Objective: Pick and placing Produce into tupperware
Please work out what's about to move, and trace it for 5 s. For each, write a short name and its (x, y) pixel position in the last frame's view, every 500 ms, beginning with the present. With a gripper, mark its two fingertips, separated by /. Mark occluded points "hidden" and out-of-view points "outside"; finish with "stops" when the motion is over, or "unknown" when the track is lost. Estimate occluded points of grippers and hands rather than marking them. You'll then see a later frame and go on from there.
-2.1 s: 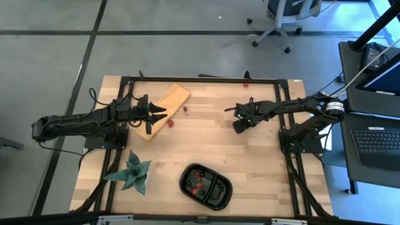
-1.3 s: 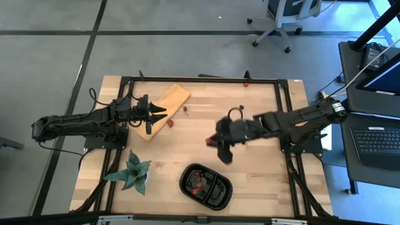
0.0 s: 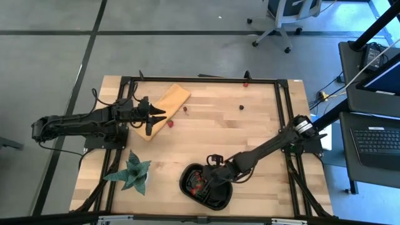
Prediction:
robot's left gripper: (166, 112)/(167, 117) (166, 113)/(166, 118) (166, 113)/(166, 118) (166, 113)/(166, 118) (166, 113)/(166, 118) (166, 113)/(166, 118) (166, 115)/(167, 120) (166, 113)/(168, 121) (170, 117)/(172, 126) (170, 116)/(174, 124) (168, 120)/(173, 128)
robot's right gripper: (208, 183)/(208, 178) (209, 183)/(209, 179) (209, 184)/(209, 179) (209, 184)/(209, 178) (204, 179)/(204, 173) (208, 146)/(208, 140) (221, 120)/(223, 115) (231, 121)/(233, 117) stops

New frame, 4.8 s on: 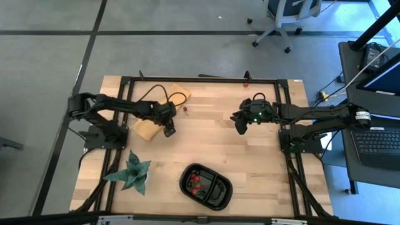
robot's left gripper: (169, 119)/(173, 127) (168, 120)/(172, 126) (169, 120)/(171, 124) (176, 118)/(178, 122) (193, 136)/(192, 141) (199, 154)/(198, 160) (200, 168)/(199, 174) (198, 172)/(197, 178) (198, 172)/(197, 178) (198, 171)/(197, 179) (200, 168)/(198, 177)
robot's right gripper: (230, 118)/(233, 115) (230, 118)/(233, 115) (230, 118)/(233, 115) (231, 119)/(233, 115) (231, 119)/(233, 115) (231, 119)/(233, 116) (230, 123)/(233, 119) (230, 127)/(232, 123) stops

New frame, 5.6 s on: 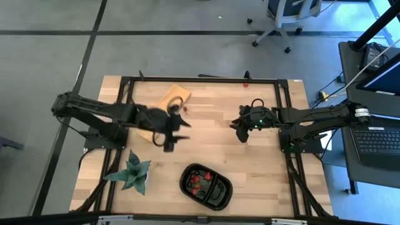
robot's left gripper: (191, 127)/(190, 137) (184, 104)/(185, 114) (181, 95)/(181, 104) (176, 84)/(177, 92) (173, 75)/(174, 83) (172, 77)/(175, 83) (174, 81)/(176, 87) (176, 84)/(178, 89) stops
robot's right gripper: (230, 126)/(232, 123) (230, 126)/(232, 123) (230, 126)/(232, 123) (230, 126)/(232, 123) (230, 126)/(232, 123) (229, 126)/(231, 122) (240, 108)/(244, 107) (240, 107)/(244, 106) (239, 107)/(246, 105) stops

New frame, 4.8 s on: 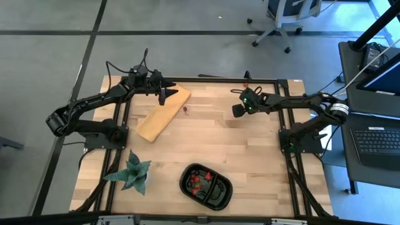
dark blackberry: hidden hidden hidden hidden hidden (224, 151) (221, 178) (219, 189) (217, 193) (216, 197) (215, 197)
robot's left gripper: (176, 85)/(178, 91) (176, 85)/(178, 91) (176, 85)/(178, 91) (176, 85)/(178, 91) (176, 85)/(178, 91) (179, 90)/(181, 96) (187, 105)/(187, 113) (188, 113)/(188, 121) (189, 116)/(189, 124) stops
robot's right gripper: (237, 110)/(246, 108) (236, 110)/(244, 107) (238, 110)/(244, 108) (240, 109)/(243, 108) (229, 111)/(232, 109) (222, 145)/(223, 141) (225, 177)/(225, 172) (222, 194)/(222, 189) (223, 195)/(223, 191) (224, 198)/(224, 191) (220, 194)/(221, 185)

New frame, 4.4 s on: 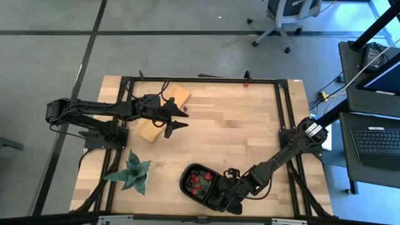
robot's left gripper: (189, 117)/(189, 125) (189, 117)/(189, 124) (189, 117)/(189, 124) (187, 116)/(187, 124) (187, 102)/(187, 110) (186, 105)/(186, 113) (186, 105)/(186, 112) (186, 107)/(185, 114) (184, 108)/(184, 114) (182, 110)/(182, 114) (183, 112)/(182, 114)
robot's right gripper: (224, 198)/(224, 192) (221, 198)/(222, 188) (222, 166)/(223, 157) (228, 132)/(231, 126) (228, 123)/(231, 118) stops

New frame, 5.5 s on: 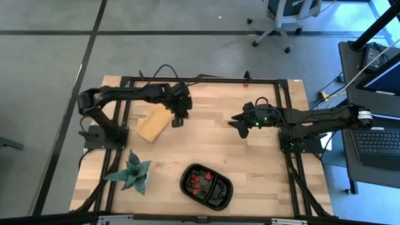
dark red cherry: hidden (198, 153) (201, 176) (198, 184) stops
robot's left gripper: (188, 115)/(188, 118) (201, 151)/(199, 154) (202, 170)/(201, 173) (200, 175)/(198, 178) (200, 175)/(199, 178) (201, 172)/(199, 178) (202, 131)/(200, 139) (184, 89)/(184, 96) (178, 88)/(179, 93) stops
robot's right gripper: (228, 123)/(231, 118) (228, 124)/(232, 119) (229, 129)/(231, 124) (230, 134)/(233, 128) (231, 135)/(233, 129) (231, 134)/(233, 129) (231, 103)/(236, 99) (243, 75)/(250, 73) (244, 74)/(255, 74) (240, 81)/(252, 80) (239, 85)/(251, 85)

